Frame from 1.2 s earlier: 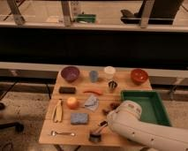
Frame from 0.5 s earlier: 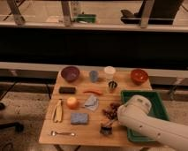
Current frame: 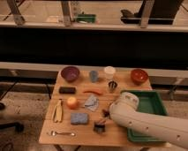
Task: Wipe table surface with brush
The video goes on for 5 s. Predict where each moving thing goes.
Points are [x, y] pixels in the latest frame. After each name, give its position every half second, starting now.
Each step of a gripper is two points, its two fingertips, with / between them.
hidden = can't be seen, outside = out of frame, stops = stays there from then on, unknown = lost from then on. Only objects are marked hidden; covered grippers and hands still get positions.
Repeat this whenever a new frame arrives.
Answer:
small brush with dark bristles: [100, 125] [99, 132] [101, 134] [105, 128] [100, 123] [102, 126] [103, 129] [103, 132] [96, 137] [91, 139] [90, 137]
robot's right gripper: [112, 113]/[112, 111] [105, 118]/[104, 117] [115, 122]/[114, 121] [118, 114]/[117, 112] [111, 111]/[110, 109] [110, 124]/[109, 122] [113, 127]/[113, 126] [114, 116]/[114, 115] [105, 123]/[105, 122] [101, 123]/[100, 122] [101, 121]/[101, 120]

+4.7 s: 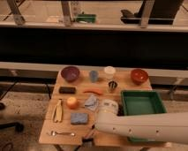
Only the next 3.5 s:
small brush with dark bristles: [89, 139] [90, 136] [91, 136] [91, 136] [91, 136] stops
robot's right gripper: [100, 123]/[100, 121] [102, 121]/[101, 120] [103, 123]/[103, 121] [104, 123]/[104, 120] [106, 128]/[102, 113] [106, 132]/[101, 110] [106, 132]/[101, 110] [107, 131]/[102, 107]

